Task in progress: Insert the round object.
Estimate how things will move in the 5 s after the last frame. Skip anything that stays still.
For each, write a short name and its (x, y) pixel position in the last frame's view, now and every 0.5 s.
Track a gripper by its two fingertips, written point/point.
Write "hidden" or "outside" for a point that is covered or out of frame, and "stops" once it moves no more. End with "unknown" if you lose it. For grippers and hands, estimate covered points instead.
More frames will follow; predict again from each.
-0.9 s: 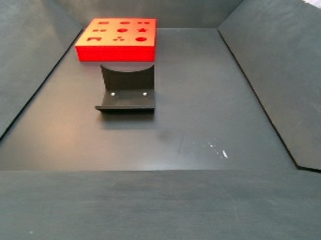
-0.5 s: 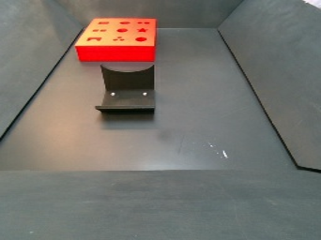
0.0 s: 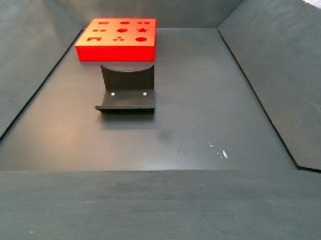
green round peg: hidden hidden hidden hidden (129, 2) (130, 2) (125, 4) (120, 7) (116, 11) (118, 13) (120, 15)
robot gripper: outside outside outside outside outside outside outside outside (107, 2)/(121, 2) (110, 6)/(123, 6) (112, 8)/(125, 8)

